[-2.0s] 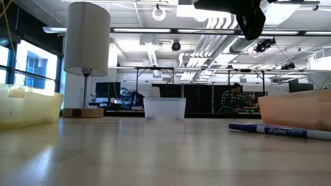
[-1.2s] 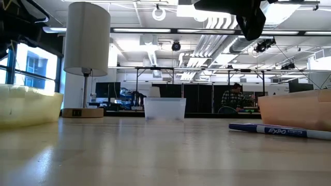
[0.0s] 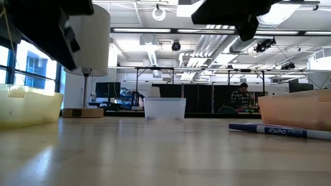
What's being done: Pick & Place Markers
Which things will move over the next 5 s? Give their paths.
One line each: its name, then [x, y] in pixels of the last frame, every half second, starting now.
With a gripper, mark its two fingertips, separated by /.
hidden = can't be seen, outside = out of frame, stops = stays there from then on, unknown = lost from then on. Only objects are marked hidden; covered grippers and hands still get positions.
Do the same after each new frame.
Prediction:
blue Expo marker: [283, 131] [283, 131] [283, 131] [283, 131] [262, 126] [216, 95] [173, 69] [169, 84] hidden hidden hidden
robot's left gripper: [69, 64]/[69, 64] [95, 97]/[95, 97] [94, 96]/[94, 96] [93, 96]/[93, 96] [93, 96]/[93, 96] [95, 95]/[95, 95] [95, 95]/[95, 95] [107, 89]/[107, 89] [113, 83]/[113, 83] [123, 77]/[123, 77] [136, 76]/[135, 74]
robot's right gripper: [192, 16]/[193, 18] [244, 57]/[244, 57] [299, 107]/[300, 106] [312, 142]/[313, 140] [299, 138]/[299, 137] [200, 64]/[201, 64] [177, 73]/[178, 73] [169, 93]/[170, 93] [170, 98]/[174, 99] [188, 52]/[190, 54] [221, 23]/[221, 24]

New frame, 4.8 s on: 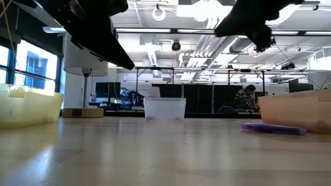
green marker: hidden hidden hidden hidden hidden hidden [61, 61] [94, 52] [113, 34] [122, 21] [124, 17]
robot's left gripper: [133, 68]/[133, 67] [127, 81]/[123, 78] [15, 60]/outside outside outside outside [45, 93]/[38, 93] [122, 52]/[119, 52] [127, 31]/[126, 28] [135, 7]/[133, 2] outside
robot's right gripper: [214, 35]/[214, 36] [226, 34]/[226, 35] [230, 33]/[230, 34] [224, 23]/[224, 23] [222, 17]/[222, 17] [221, 17]/[221, 17] [221, 18]/[221, 18] [215, 32]/[215, 32] [197, 43]/[198, 44] [165, 17]/[167, 24] outside/[142, 8]

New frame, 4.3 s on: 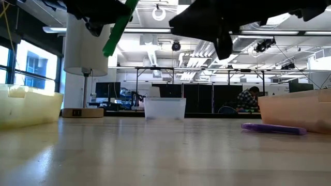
green marker: [122, 23] [123, 19] [125, 14] [131, 13] [145, 17] [160, 20] [232, 54] [303, 86] hidden hidden hidden
robot's left gripper: [132, 17]/[131, 14] [138, 3]/outside outside outside outside [137, 18]/[134, 6] [132, 28]/[129, 18] [131, 31]/[128, 21] [130, 33]/[126, 23] stops
robot's right gripper: [170, 25]/[172, 30] [145, 6]/[150, 16] outside outside outside outside [238, 41]/[241, 44] [290, 88]/[296, 88] [261, 66]/[266, 68] [243, 76]/[245, 79] [262, 124]/[263, 123]

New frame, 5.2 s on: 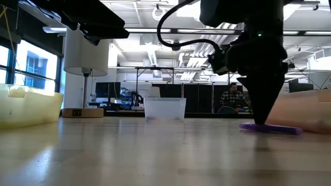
purple marker: [271, 129] [272, 129] [231, 90] hidden hidden hidden [119, 125] [119, 125] [119, 125] [126, 124] [123, 126]
robot's left gripper: [128, 34]/[124, 24] [128, 34]/[124, 24] [132, 27]/[128, 16] [142, 2]/outside outside outside [149, 7]/outside [134, 47]/[134, 38] [132, 99]/[136, 96] [125, 133]/[130, 134] [117, 137]/[121, 139]
robot's right gripper: [259, 124]/[260, 123] [259, 140]/[260, 138] [222, 94]/[223, 94] outside outside outside outside [178, 52]/[178, 52] [185, 51]/[185, 51] [190, 43]/[190, 43] [190, 41]/[190, 41]

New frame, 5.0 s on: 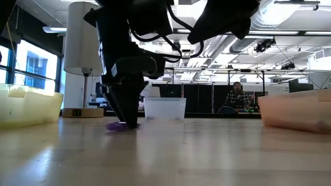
purple marker: [123, 126] [123, 125] [92, 72] [35, 78] hidden hidden hidden hidden hidden hidden hidden
robot's left gripper: [117, 137]/[121, 139] [113, 142]/[114, 143] [98, 82]/[98, 81] [46, 53]/[47, 53] [8, 100]/[10, 100] [11, 94]/[11, 94] [65, 78]/[64, 78] [87, 75]/[87, 75] [82, 68]/[82, 68] [81, 45]/[81, 45] [86, 52]/[86, 52]
robot's right gripper: [190, 41]/[190, 41] [191, 38]/[191, 38] [206, 62]/[206, 62] [208, 65]/[208, 65] [205, 62]/[205, 62] [204, 61]/[204, 61] [200, 59]/[200, 59] [195, 62]/[195, 62] [196, 63]/[196, 63] stops

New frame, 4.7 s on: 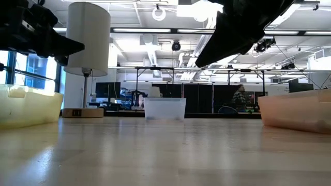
robot's left gripper: [83, 48]/[83, 48] [87, 53]/[87, 53] stops
robot's right gripper: [197, 65]/[197, 65] [197, 65]/[197, 65] [202, 96]/[202, 96] [225, 80]/[225, 80] [240, 45]/[240, 45] [245, 49]/[245, 49] [252, 47]/[252, 47] [257, 41]/[257, 41] [258, 40]/[258, 40] [264, 56]/[264, 56] [266, 62]/[266, 62]

